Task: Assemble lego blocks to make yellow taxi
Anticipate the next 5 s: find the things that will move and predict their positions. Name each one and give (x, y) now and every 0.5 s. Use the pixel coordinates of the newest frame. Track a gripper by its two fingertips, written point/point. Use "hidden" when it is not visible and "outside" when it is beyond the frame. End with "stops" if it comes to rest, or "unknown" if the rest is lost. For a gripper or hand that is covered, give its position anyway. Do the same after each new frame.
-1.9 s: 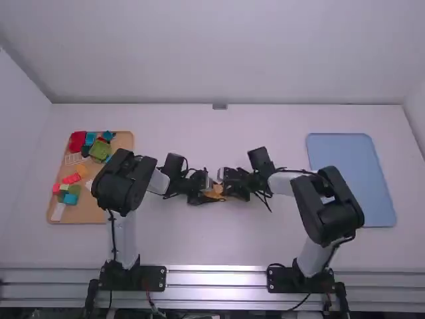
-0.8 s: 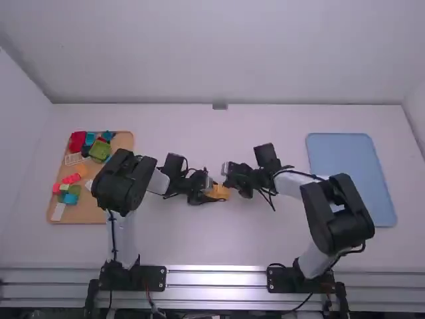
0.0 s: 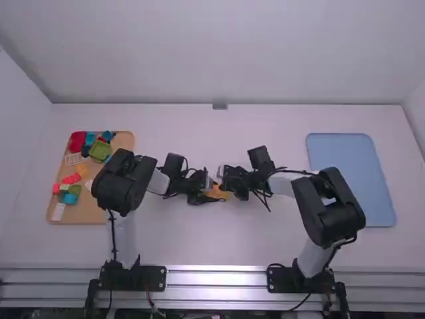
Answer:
robot's left gripper: (217, 185)/(217, 200) (217, 186)/(217, 200) (217, 186)/(217, 200) (218, 183)/(218, 197) (216, 175)/(217, 197) (178, 154)/(191, 174) (109, 155)/(143, 158) (59, 153)/(94, 136) (70, 135)/(100, 126) (107, 143)/(121, 145) (116, 154)/(125, 156)
robot's right gripper: (220, 188)/(220, 188) (219, 189)/(219, 189) (219, 189)/(219, 189) (223, 175)/(228, 158) (225, 177)/(234, 152) (223, 169)/(234, 145) (224, 165)/(236, 141) (224, 165)/(236, 140) (226, 166)/(238, 142) stops

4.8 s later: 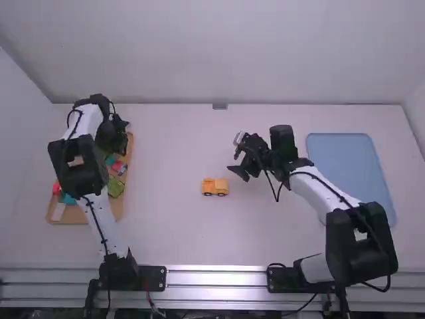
yellow lego brick: hidden hidden hidden (141, 143) (177, 169) (181, 183) hidden (184, 188) (184, 188) (184, 188) (186, 184)
robot's left gripper: (114, 152)/(124, 154) (120, 153)/(126, 155) (119, 154)/(125, 156) (141, 139)/(146, 142) (179, 163)/(181, 170) (185, 179)/(185, 186) (185, 178)/(185, 200) (184, 173)/(186, 194) (181, 178)/(186, 198) (182, 184)/(186, 194) (183, 187)/(185, 194)

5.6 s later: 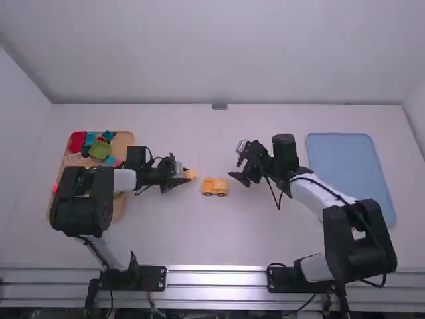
yellow lego brick: (190, 175) (197, 176) (204, 178) (207, 181) (213, 185) stops
robot's left gripper: (189, 172)/(191, 179) (200, 176)/(200, 184) (203, 175)/(202, 183) (206, 179)/(206, 186) (211, 183)/(211, 191) (214, 183)/(214, 190) (214, 182)/(214, 189) (212, 175)/(213, 192) (216, 182)/(216, 182) (221, 187)/(221, 187) (221, 186)/(221, 186)
robot's right gripper: (229, 172)/(240, 149) (224, 195)/(229, 171) (215, 196)/(218, 172) (215, 192)/(216, 179) (220, 194)/(221, 181) stops

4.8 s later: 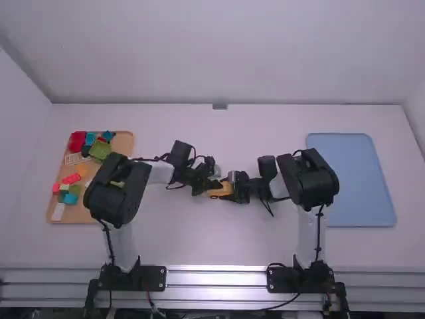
robot's left gripper: (221, 187)/(221, 187) (221, 185)/(221, 185) (206, 145)/(211, 167) (151, 127)/(174, 131) (92, 135)/(126, 123) (33, 164)/(65, 138) (21, 166)/(49, 140) (61, 167)/(82, 153) (75, 167)/(86, 160) stops
robot's right gripper: (220, 196)/(221, 182) (220, 195)/(221, 182) (219, 195)/(220, 175) (224, 192)/(230, 170) (234, 181)/(243, 157) (240, 170)/(255, 148) (245, 165)/(262, 141) (240, 165)/(256, 141) (237, 166)/(254, 142) stops

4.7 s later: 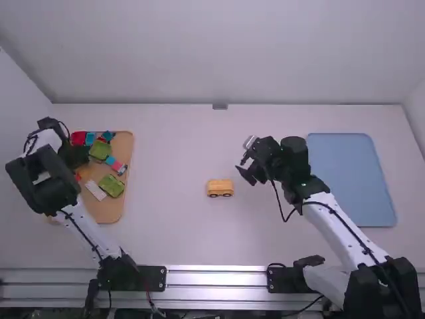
orange-yellow lego brick: (82, 170) (82, 170) (83, 171) (84, 171) (86, 171) (96, 169) (149, 170) (183, 179) (186, 189) stops
robot's left gripper: (75, 171)/(86, 165) (74, 168)/(84, 163) (73, 166)/(82, 160) (77, 169)/(85, 163) (82, 171)/(88, 167) (78, 158)/(84, 154) (140, 166)/(147, 169) (183, 177)/(185, 184) (188, 183)/(188, 190) (188, 186)/(188, 194) (189, 175)/(190, 198)

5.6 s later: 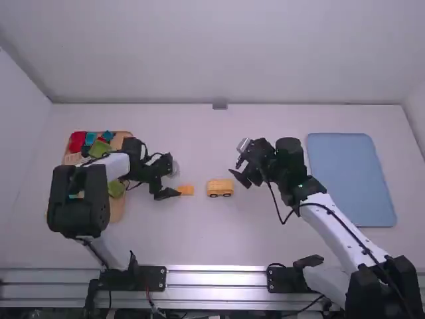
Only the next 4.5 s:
orange-yellow lego brick: (185, 190) (185, 190) (185, 190) (186, 186) (189, 180) (199, 177) (207, 180) (209, 176) (215, 183) (217, 183)
robot's left gripper: (180, 170)/(181, 194) (185, 174)/(186, 199) (184, 182)/(185, 197) (184, 186)/(185, 191) (187, 177)/(187, 184) (198, 174)/(198, 181) (204, 178)/(204, 185) (207, 174)/(207, 181) (213, 180)/(213, 187) (214, 179)/(215, 186)
robot's right gripper: (230, 169)/(246, 144) (230, 169)/(246, 144) (230, 169)/(246, 144) (230, 169)/(246, 144) (229, 190)/(236, 164) (226, 198)/(227, 173) (222, 199)/(223, 176) (221, 194)/(222, 181) stops

